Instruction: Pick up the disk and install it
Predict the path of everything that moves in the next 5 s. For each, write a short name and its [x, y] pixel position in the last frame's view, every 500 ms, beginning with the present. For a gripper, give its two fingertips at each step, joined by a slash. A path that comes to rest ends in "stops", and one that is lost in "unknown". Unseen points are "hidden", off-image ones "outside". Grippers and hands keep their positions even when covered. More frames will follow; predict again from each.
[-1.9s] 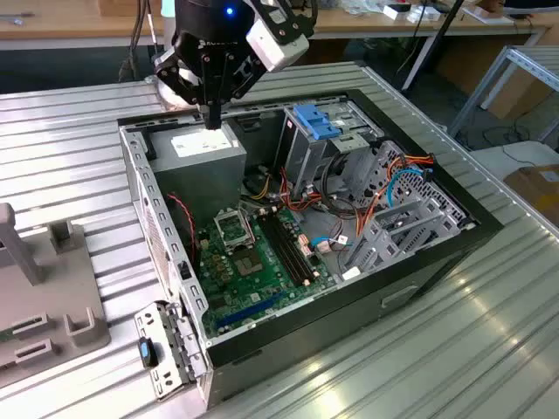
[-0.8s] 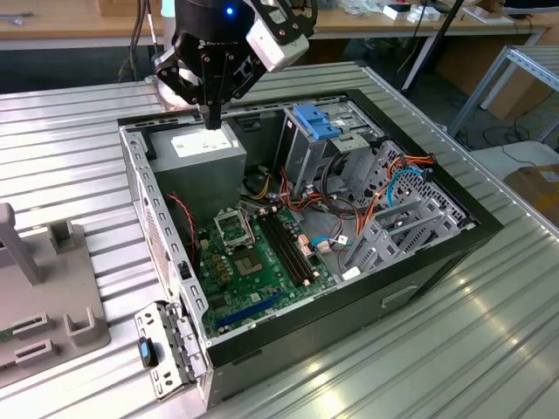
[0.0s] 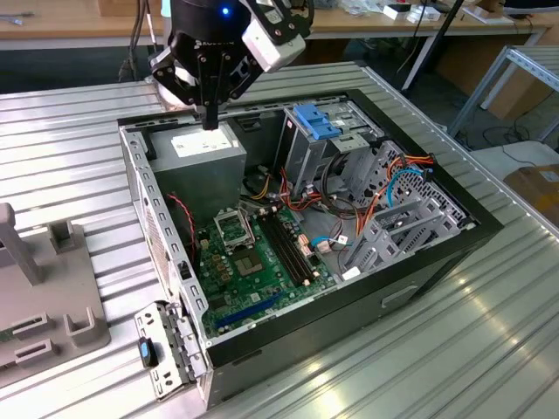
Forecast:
gripper: [208, 127]/[208, 127] [207, 127]/[206, 127] [202, 128]/[202, 128] [195, 129]/[195, 129] [189, 130]/[189, 130] [184, 131]/[183, 132] [175, 133]/[175, 133] [170, 134]/[169, 134] [167, 135]/[166, 135] stops

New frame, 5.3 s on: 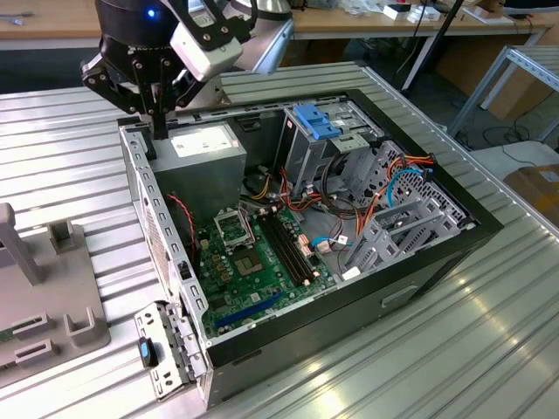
gripper: [159, 137]/[158, 137] [149, 138]/[148, 139] [140, 140]/[139, 140] [129, 142]/[129, 142] [119, 144]/[118, 144] [99, 147]/[99, 148] [82, 151]/[81, 151] [74, 152]/[73, 152] [69, 153]/[68, 153] [60, 155]/[59, 155] [40, 158]/[39, 158]

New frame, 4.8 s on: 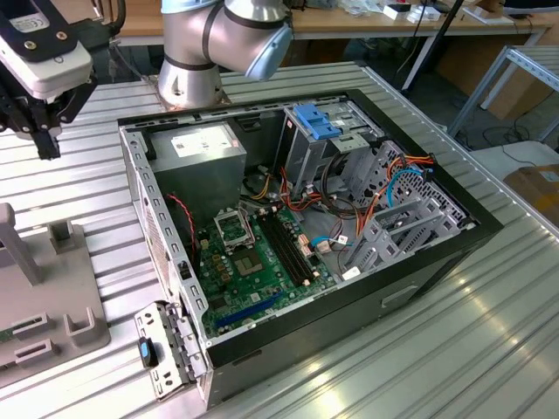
gripper: [49, 157]/[49, 157] [27, 161]/[26, 161] [19, 162]/[18, 162] [19, 162]/[18, 162] [13, 163]/[12, 163] outside outside outside outside stops

